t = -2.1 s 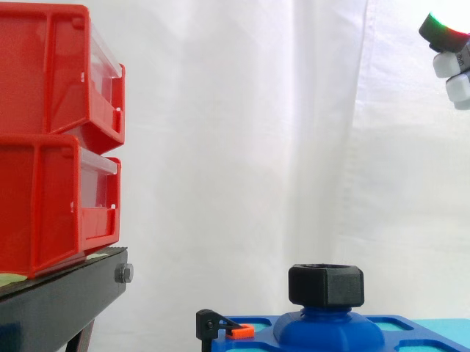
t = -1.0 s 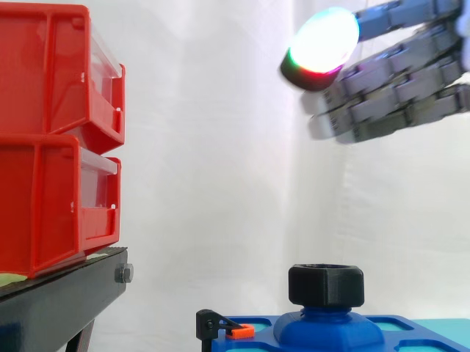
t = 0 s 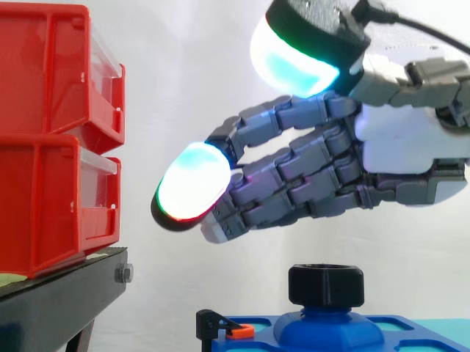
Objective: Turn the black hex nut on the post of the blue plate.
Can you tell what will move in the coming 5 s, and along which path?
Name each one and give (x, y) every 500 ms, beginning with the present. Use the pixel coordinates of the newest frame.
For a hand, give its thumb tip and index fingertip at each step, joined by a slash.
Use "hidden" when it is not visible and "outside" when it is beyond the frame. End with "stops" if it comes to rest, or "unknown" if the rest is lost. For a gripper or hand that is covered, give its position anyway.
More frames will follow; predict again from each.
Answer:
five-fingered robot hand: (264, 69)/(173, 215) (271, 103)/(185, 246) (300, 134)/(224, 266) (313, 167)/(247, 279) (321, 188)/(257, 289) (330, 198)/(265, 295) (338, 202)/(267, 292) (347, 201)/(277, 287) (357, 187)/(290, 272) (333, 122)/(267, 213) (310, 97)/(237, 205)

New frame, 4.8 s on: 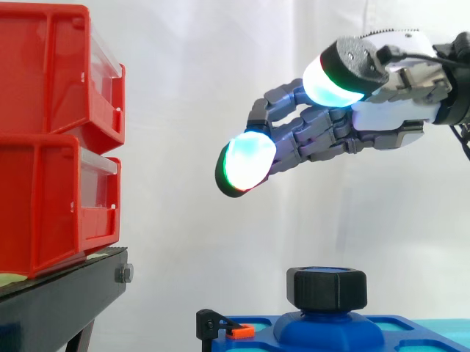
five-fingered robot hand: (310, 89)/(240, 187) (309, 107)/(231, 231) (331, 185)/(254, 301) (337, 209)/(262, 315) (337, 215)/(263, 313) (339, 218)/(266, 307) (341, 220)/(268, 301) (349, 222)/(270, 296) (356, 214)/(279, 286) (339, 192)/(262, 272) (315, 168)/(238, 258)

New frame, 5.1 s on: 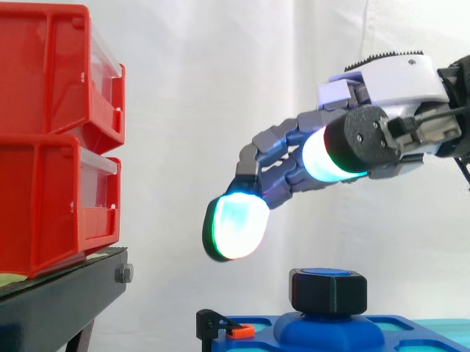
five-fingered robot hand: (310, 163)/(234, 255) (342, 210)/(263, 308) (352, 231)/(273, 329) (337, 223)/(261, 311) (342, 229)/(265, 309) (350, 229)/(269, 304) (353, 226)/(271, 297) (361, 205)/(281, 277) (359, 172)/(282, 247) (329, 167)/(250, 243) (331, 196)/(249, 273)

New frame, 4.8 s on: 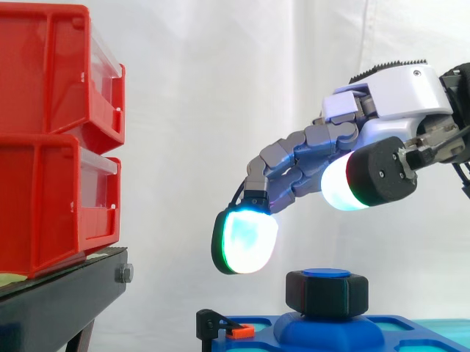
five-fingered robot hand: (327, 191)/(245, 270) (338, 202)/(256, 279) (348, 213)/(267, 288) (360, 216)/(275, 286) (370, 212)/(286, 279) (373, 214)/(288, 284) (372, 221)/(282, 296) (371, 228)/(278, 305) (372, 234)/(280, 307) (372, 239)/(280, 307) (374, 241)/(276, 300)

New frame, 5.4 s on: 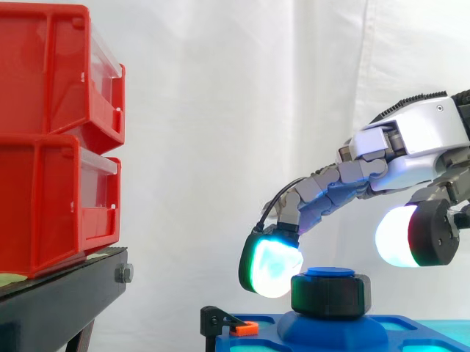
five-fingered robot hand: (379, 242)/(275, 294) (379, 226)/(284, 282) (373, 208)/(286, 267) (352, 192)/(266, 255) (343, 199)/(254, 266) (353, 216)/(262, 280) (363, 233)/(270, 294) (371, 242)/(276, 301) (376, 240)/(277, 295) (380, 238)/(278, 289) (387, 237)/(283, 287)

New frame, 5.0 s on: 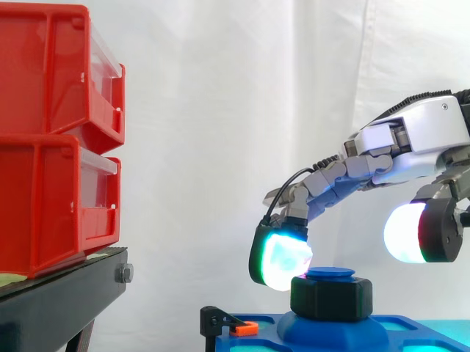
five-fingered robot hand: (387, 237)/(283, 287) (382, 220)/(290, 275) (348, 179)/(261, 241) (361, 214)/(265, 287) (374, 250)/(279, 316) (372, 261)/(280, 318) (371, 261)/(277, 313) (370, 260)/(275, 307) (369, 260)/(273, 304) (377, 287)/(270, 301) (369, 298)/(270, 307)

